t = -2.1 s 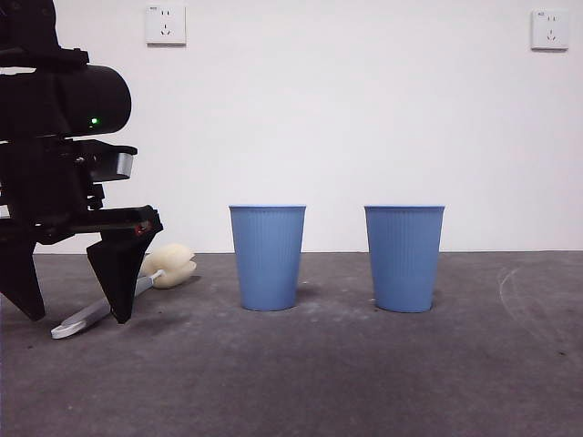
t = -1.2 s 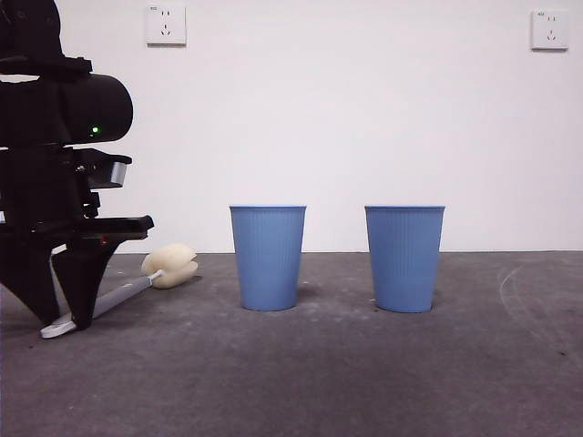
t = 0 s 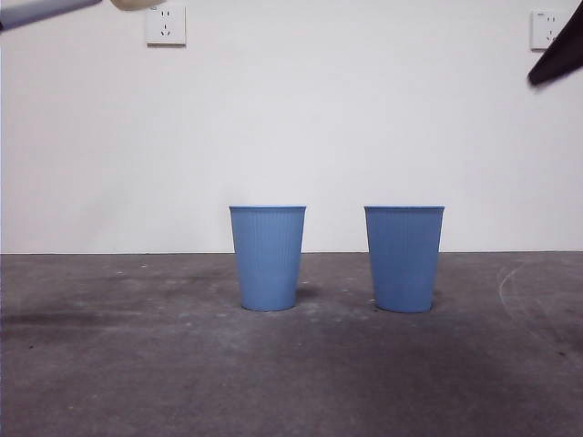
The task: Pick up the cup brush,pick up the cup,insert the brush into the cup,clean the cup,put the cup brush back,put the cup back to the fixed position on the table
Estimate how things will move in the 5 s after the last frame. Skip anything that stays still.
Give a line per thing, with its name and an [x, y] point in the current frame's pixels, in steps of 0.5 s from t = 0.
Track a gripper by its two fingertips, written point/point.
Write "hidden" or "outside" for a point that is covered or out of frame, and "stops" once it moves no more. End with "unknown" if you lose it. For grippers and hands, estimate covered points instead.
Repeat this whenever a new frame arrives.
sponge cup brush with gray handle: [59, 5] [62, 0] [68, 1] [68, 1] [71, 2] [94, 24] [146, 72] [183, 128] [208, 175] [233, 215] [217, 217]
blue ribbed plastic cup: [404, 257] [404, 257] [404, 257] [404, 257] [403, 256] [407, 220] [469, 173] [518, 202] [475, 220] [404, 224] [381, 224]
left gripper: outside outside outside outside outside outside outside outside outside [31, 204]/[9, 215] [10, 198]/[1, 209]
right gripper: [530, 81]/[581, 123] [443, 206]/[519, 228] [390, 260]/[464, 267] [371, 271]/[434, 275] [368, 274]/[419, 276] [380, 242]/[429, 247] [481, 205]/[513, 208] [571, 247]/[577, 240] [535, 270]/[535, 257] [461, 272]/[461, 257] [435, 273]/[437, 258]

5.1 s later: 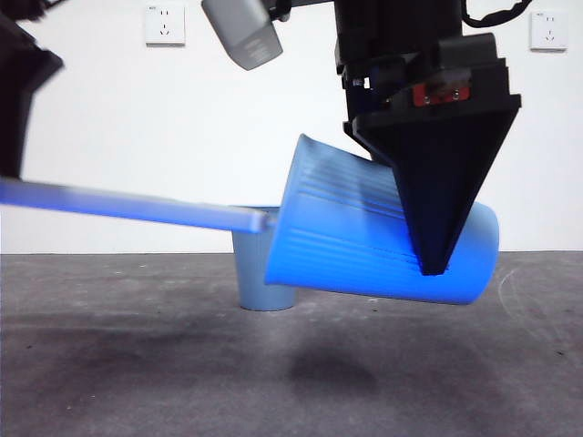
sponge cup brush with gray handle: [214, 217] [149, 177] [152, 220] [190, 240] [126, 205] [102, 132] [89, 66] [82, 96] [95, 257] [95, 290] [95, 295]
blue ribbed plastic cup: [379, 224] [374, 223] [354, 224] [336, 223] [323, 222] [346, 135] [377, 42] [403, 0] hidden hidden hidden
left gripper: [7, 198]/[0, 208] outside outside outside outside outside outside [1, 130]/[11, 133] [14, 287]/[46, 289] [18, 323]/[52, 324] [2, 283]/[69, 285]
right gripper: [433, 273]/[435, 258] [426, 272]/[429, 257] [406, 273]/[411, 258] [388, 275]/[395, 259] [376, 276]/[383, 260] [373, 178]/[400, 168] [373, 85]/[419, 80] outside outside outside outside

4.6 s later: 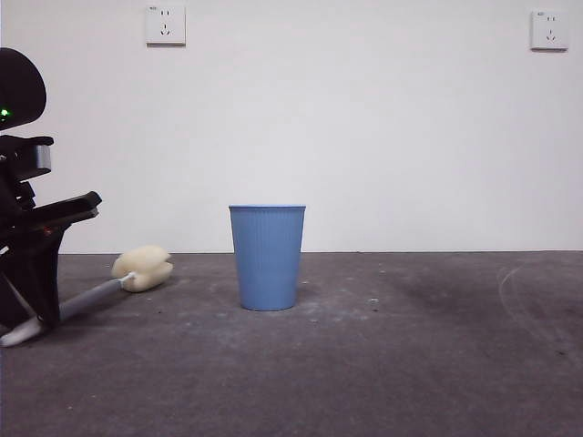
blue ribbed plastic cup: hidden hidden [406, 36] [409, 127] [409, 209] [403, 250] [402, 258] stops
left gripper: [18, 328]/[52, 328] [0, 274]/[71, 275] [0, 120]/[43, 112] [0, 92]/[24, 82] [0, 77]/[12, 66] [0, 77]/[12, 66] [0, 77]/[12, 66] [0, 78]/[12, 66] [0, 75]/[15, 62] [0, 85]/[9, 74] [0, 98]/[1, 88]
right gripper: outside outside [374, 57]/[431, 56] [377, 152]/[431, 151] [377, 236]/[429, 234] [373, 274]/[425, 271] [372, 296]/[430, 290] [387, 299]/[455, 294] [487, 162]/[553, 204] outside outside

